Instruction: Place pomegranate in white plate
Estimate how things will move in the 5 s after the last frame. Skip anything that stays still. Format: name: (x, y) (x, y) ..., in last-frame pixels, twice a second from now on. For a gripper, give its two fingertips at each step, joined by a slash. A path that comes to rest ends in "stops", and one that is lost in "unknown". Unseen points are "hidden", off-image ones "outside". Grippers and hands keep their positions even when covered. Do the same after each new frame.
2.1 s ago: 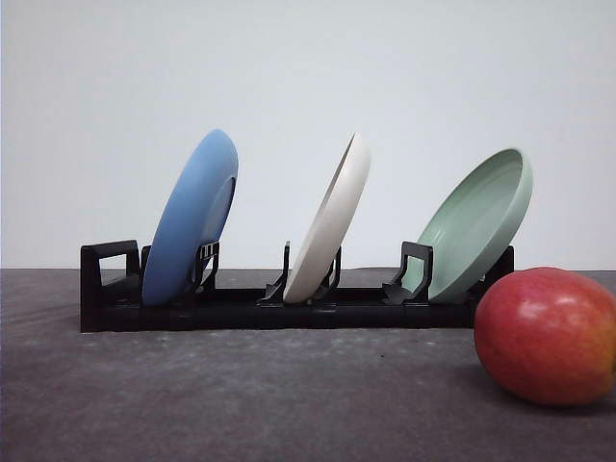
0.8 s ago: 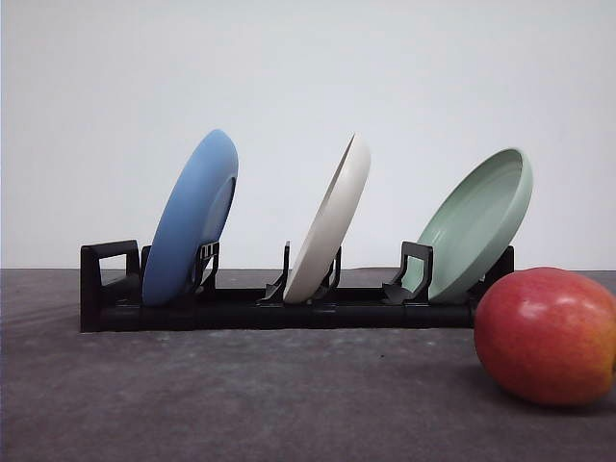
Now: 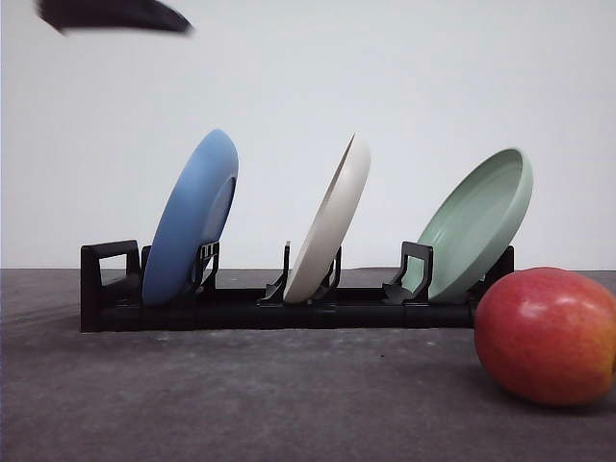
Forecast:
white plate: (328, 218) (328, 218) (328, 218) (330, 211) (334, 193) (335, 81) (279, 27) (198, 231) (151, 386) (191, 399) (193, 398)
robot's left gripper: (194, 0)/outside (336, 124)/(386, 88) (355, 182)/(396, 168) (378, 169)/(378, 169) (383, 143)/(383, 143) outside outside (209, 220)/(209, 220) (225, 444)/(225, 444) (230, 415)/outside (230, 186)/(308, 196)
robot's right gripper: outside outside outside outside outside outside outside outside outside outside outside/(611, 24)

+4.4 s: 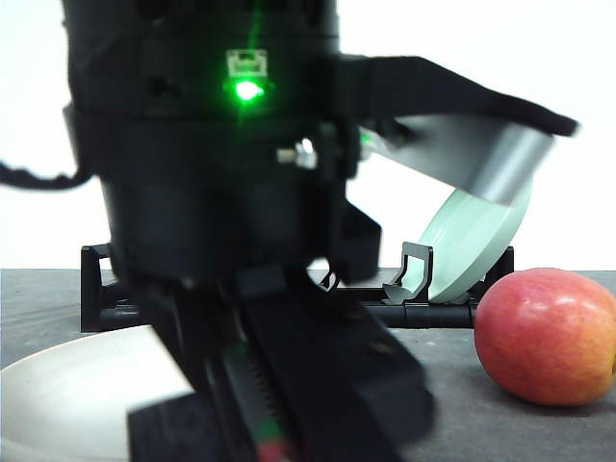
red pomegranate: (548, 336) (548, 336) (548, 336) (531, 327) (450, 284) (368, 240) (311, 247) (270, 288) (228, 329) (212, 346) (212, 346)
robot's left gripper: (232, 437)/outside (242, 255)/(318, 295) outside outside outside outside outside outside outside outside outside
robot's right gripper: outside outside (513, 119)/(591, 179) (472, 276)/(557, 302) (487, 361)/(554, 371) (386, 265)/(439, 282) (166, 321)/(237, 336) (119, 373)/(234, 381) (163, 244)/(263, 276) outside outside

